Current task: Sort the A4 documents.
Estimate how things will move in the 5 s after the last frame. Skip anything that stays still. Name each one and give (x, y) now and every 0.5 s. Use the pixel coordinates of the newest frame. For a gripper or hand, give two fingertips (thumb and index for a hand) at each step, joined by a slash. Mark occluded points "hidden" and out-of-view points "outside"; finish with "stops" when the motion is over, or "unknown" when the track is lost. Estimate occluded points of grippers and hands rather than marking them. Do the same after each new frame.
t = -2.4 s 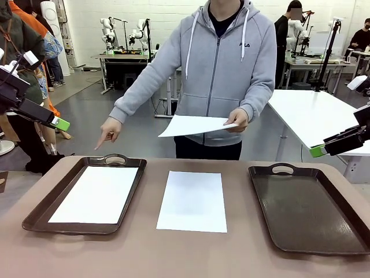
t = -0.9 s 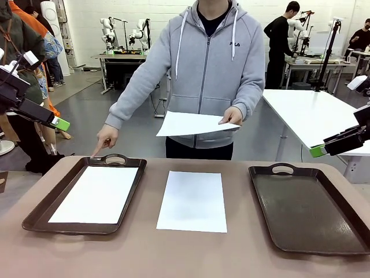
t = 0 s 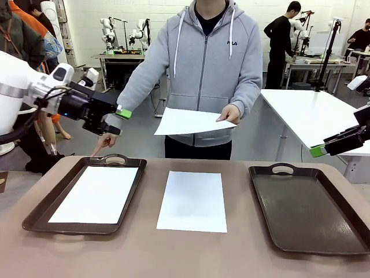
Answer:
white A4 sheet: (192, 122) (192, 121) (191, 122) (192, 122) (192, 123) (192, 123) (191, 124) (189, 130) (187, 136) (182, 133) (177, 135)
hand on the right: (216, 120)/(223, 123) (216, 120)/(223, 123) (214, 120)/(222, 123) (215, 121)/(223, 124) (215, 122)/(223, 125) (215, 121)/(222, 124) (215, 121)/(222, 124) (216, 122)/(221, 125) (218, 122)/(220, 126) (218, 133)/(222, 137) (223, 152)/(228, 155)
robot's left gripper: (128, 119)/(119, 133) (152, 113)/(145, 133) (168, 114)/(164, 135) (176, 115)/(173, 138) (174, 112)/(171, 136) (175, 115)/(175, 127) (175, 121)/(175, 122) stops

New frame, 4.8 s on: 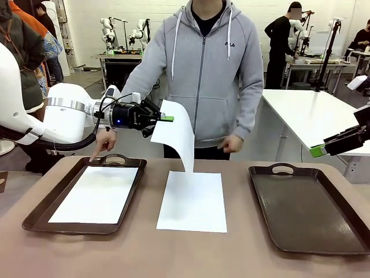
white A4 sheet: (179, 132) (175, 139) (143, 150) (117, 162) (107, 176) (98, 186) (95, 192) stops
hand on the right: (218, 148)/(224, 152) (230, 158)/(235, 160) stops
robot's left gripper: (173, 121)/(173, 121) (166, 124)/(166, 124) (129, 131)/(129, 131) (110, 147)/(110, 147) (98, 162)/(98, 162) (92, 172)/(92, 172) (79, 182)/(79, 182) (82, 188)/(82, 188) (83, 186)/(81, 188) (86, 184)/(75, 189) (84, 181)/(66, 188)

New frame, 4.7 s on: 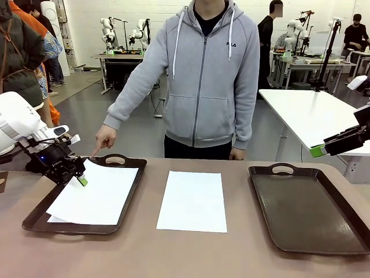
hand on the left: (109, 148)/(90, 158) (109, 147)/(91, 158) (136, 144)/(128, 145) (160, 153)/(155, 155) (161, 155)/(157, 156) stops
robot's left gripper: (86, 183)/(71, 189) (83, 179)/(64, 185) (87, 173)/(68, 182) (84, 176)/(65, 183) (84, 176)/(65, 183) (100, 168)/(83, 173) (109, 117)/(98, 112) (74, 121)/(64, 116) (73, 115)/(62, 110) (76, 117)/(68, 113) (75, 117)/(67, 114)

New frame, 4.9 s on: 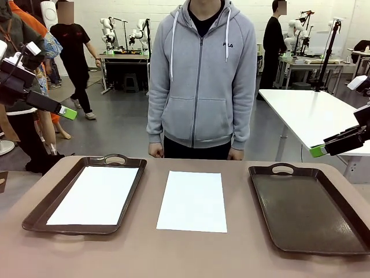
white A4 sheet: (193, 201) (193, 201) (190, 199) (186, 198) (190, 184) (199, 163) (208, 142) (205, 134) (204, 132) stops
hand on the left: (162, 156)/(158, 158) (163, 154)/(158, 156) (165, 160)/(159, 161) (168, 168)/(160, 169) (171, 162)/(163, 163) (175, 147)/(167, 149) (178, 133)/(172, 135) (181, 125)/(174, 127) (174, 127)/(165, 130) (155, 132)/(142, 139) (136, 137)/(119, 148)
hand on the right: (228, 159)/(234, 160) (224, 158)/(229, 159) (219, 158)/(223, 160) (215, 157)/(217, 162) (215, 152)/(218, 156) (217, 143)/(222, 146) (219, 134)/(226, 136) (220, 130)/(228, 132) (222, 129)/(230, 132) (223, 129)/(231, 132) (225, 129)/(233, 132)

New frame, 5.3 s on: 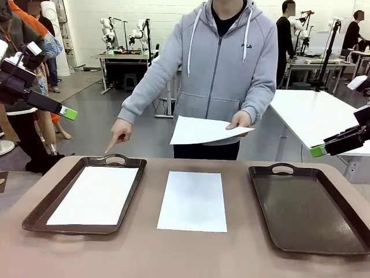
white A4 sheet: (207, 131) (204, 128) (200, 124) (197, 122) (196, 121) (196, 121) (194, 122) (193, 122) (192, 121) (192, 123) (193, 128)
hand on the left: (124, 141)/(105, 153) (122, 141)/(103, 153) (120, 142)/(100, 153) (119, 142)/(98, 153) (119, 142)/(98, 154) (119, 142)/(98, 154) stops
hand on the right: (226, 129)/(234, 133) (223, 126)/(230, 130) (219, 123)/(225, 128) (216, 121)/(222, 127) (215, 120)/(220, 127) (215, 120)/(220, 128) (214, 121)/(219, 128) (213, 120)/(218, 127) (212, 120)/(217, 127) (211, 119)/(218, 125) (212, 117)/(221, 122)
robot's left gripper: (75, 117)/(67, 113) (75, 117)/(67, 113) (91, 127)/(81, 127) (134, 126)/(123, 142) (153, 110)/(148, 132) (165, 109)/(164, 135) (173, 110)/(173, 136) (177, 113)/(176, 134) (177, 120)/(177, 127) (176, 123)/(176, 123) (176, 122)/(176, 122)

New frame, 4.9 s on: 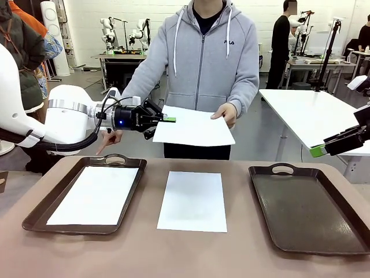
white A4 sheet: (193, 126) (192, 132) (191, 133) (188, 135) (171, 143) (138, 159) (124, 170) (116, 180) (103, 191) (96, 194) (95, 194)
hand on the right: (211, 118)/(220, 122) (215, 117)/(223, 123) (218, 119)/(223, 124) (219, 124)/(222, 128) (218, 139)/(223, 142) (232, 158)/(236, 160) stops
robot's left gripper: (176, 122)/(176, 122) (175, 122)/(175, 122) (175, 122)/(175, 123) (175, 122)/(175, 123) (169, 132)/(169, 132) (132, 140)/(132, 141) (123, 154)/(123, 155) (110, 165)/(110, 165) (94, 184)/(93, 184) (82, 187)/(82, 187) (82, 187)/(82, 187)

